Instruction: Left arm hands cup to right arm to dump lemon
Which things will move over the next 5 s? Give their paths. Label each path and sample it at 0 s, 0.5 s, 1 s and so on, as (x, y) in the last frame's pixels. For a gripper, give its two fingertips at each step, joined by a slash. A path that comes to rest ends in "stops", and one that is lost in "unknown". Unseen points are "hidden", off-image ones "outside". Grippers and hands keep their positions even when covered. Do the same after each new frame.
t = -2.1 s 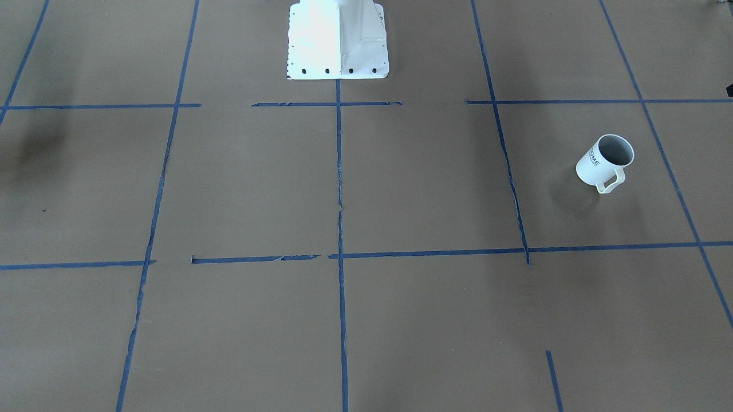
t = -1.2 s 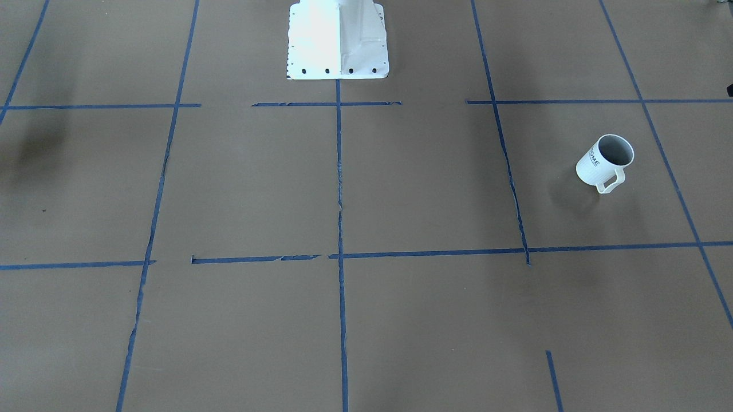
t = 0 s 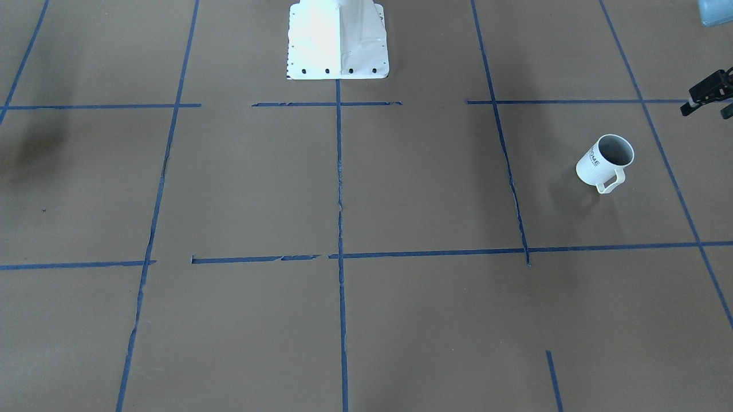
white mug: (605, 162) (602, 163) (599, 164) (597, 165) (537, 156) (476, 147) (416, 143) (359, 156) (321, 150) (300, 133) (292, 124)
yellow lemon: hidden hidden hidden hidden hidden hidden hidden (336, 160) (321, 149) (300, 133) (292, 123)
robot's left gripper: (720, 116)/(684, 113) (669, 140)/(634, 141) (638, 158)/(608, 161) (614, 163)/(609, 163) (577, 166)/(576, 166) (491, 152)/(489, 152) (404, 147)/(402, 147) (362, 163)/(360, 163) (340, 148)/(338, 149) (318, 132)/(316, 132) (306, 119)/(304, 119)
robot's right gripper: outside outside outside outside outside (26, 132)/outside (162, 155)/(113, 178) (258, 128)/(211, 152) (297, 111)/(253, 130) (304, 108)/(262, 127) (304, 111)/(262, 130)

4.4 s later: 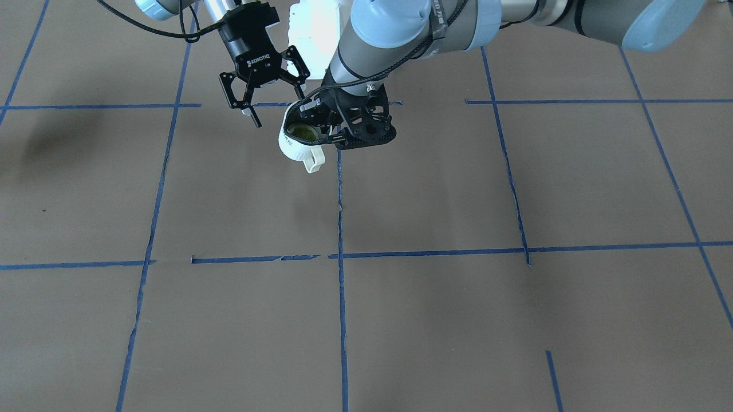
white mug: (302, 135) (293, 126) (285, 116) (281, 115) (279, 115) (222, 122) (131, 132) (52, 141) hidden hidden hidden
yellow lemon: (302, 135) (293, 125) (285, 115) (282, 113) (280, 113) (226, 121) (138, 133) (62, 143) hidden hidden hidden
robot's left gripper: (322, 135)/(320, 136) (308, 122)/(306, 122) (302, 113)/(300, 113) (296, 107)/(294, 107) (302, 104)/(283, 104) (337, 99)/(287, 98) (366, 93)/(318, 92) (371, 91)/(323, 89) (376, 93)/(329, 91) (379, 90)/(333, 88) (383, 89)/(336, 87)
robot's right gripper: (304, 108)/(262, 127) (304, 110)/(263, 129) (303, 113)/(262, 132) (302, 116)/(263, 133) (300, 118)/(263, 133) (285, 121)/(248, 135) (195, 136)/(150, 147) (77, 152)/(29, 165) outside outside outside

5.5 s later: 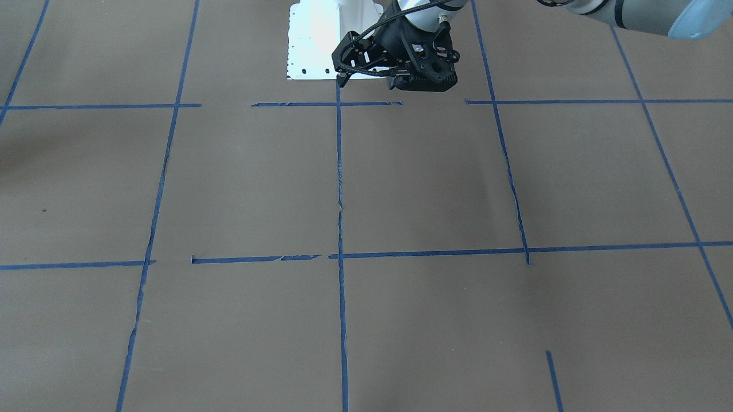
white mug: hidden hidden hidden hidden hidden hidden (18, 225) (130, 188) (253, 145) (287, 127) (311, 117)
robot's left gripper: (383, 88)/(337, 85) (383, 86)/(337, 83) (385, 83)/(338, 80) (388, 81)/(342, 79) (390, 81)/(344, 79) (391, 83)/(345, 81) (395, 94)/(349, 93) (396, 102)/(350, 102) (386, 109)/(338, 110) (377, 106)/(328, 110) (363, 100)/(315, 104)
robot's right gripper: outside outside outside outside outside outside (10, 227)/(24, 240) (175, 189)/(143, 211) (299, 146)/(258, 161) (330, 128)/(290, 140) (339, 127)/(299, 137)

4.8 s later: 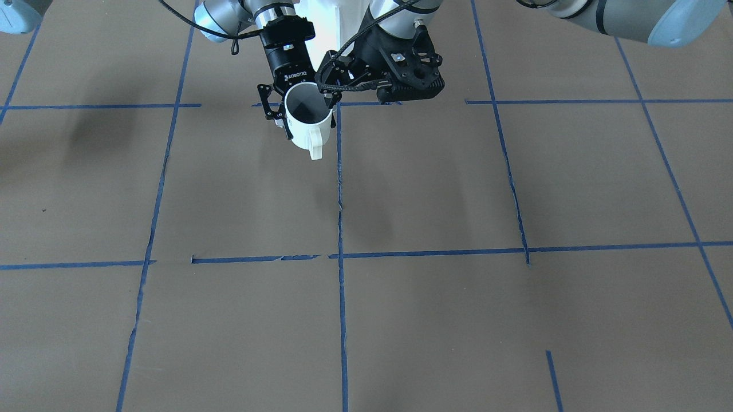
white mug: (308, 117) (315, 117) (320, 117) (321, 115) (324, 110) (379, 111) (442, 113) (530, 125) (580, 138) (597, 148) (595, 156)
robot's left gripper: (369, 102)/(321, 106) (357, 99)/(312, 102) (340, 103)/(325, 104) (336, 105)/(334, 105) (339, 100)/(337, 101) (391, 100)/(389, 100) (491, 106)/(489, 106) (574, 117)/(572, 117) (612, 131)/(611, 131) (613, 143)/(611, 143) (615, 145)/(608, 146)
robot's right gripper: (336, 128)/(296, 138) (339, 128)/(300, 137) (339, 128)/(300, 137) (340, 126)/(297, 136) (337, 137)/(296, 145) (334, 138)/(293, 148) (275, 141)/(229, 157) (164, 146)/(113, 170) (64, 138)/(14, 160) (51, 138)/(1, 159) (49, 136)/outside

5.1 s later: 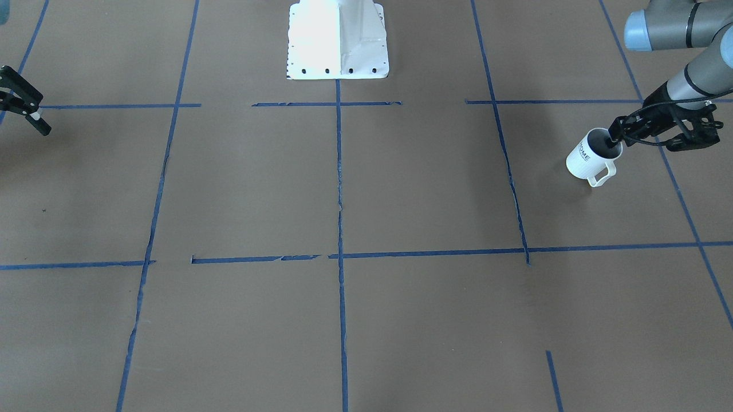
robot's left gripper: (618, 145)/(607, 147) (682, 137)/(648, 139) outside/(696, 124) outside/(726, 113) outside/(730, 102) outside outside outside/(727, 88) outside/(717, 87) outside/(712, 85) outside/(719, 86)
robot's right gripper: (47, 136)/outside (8, 126)/outside outside outside outside outside outside outside outside outside outside

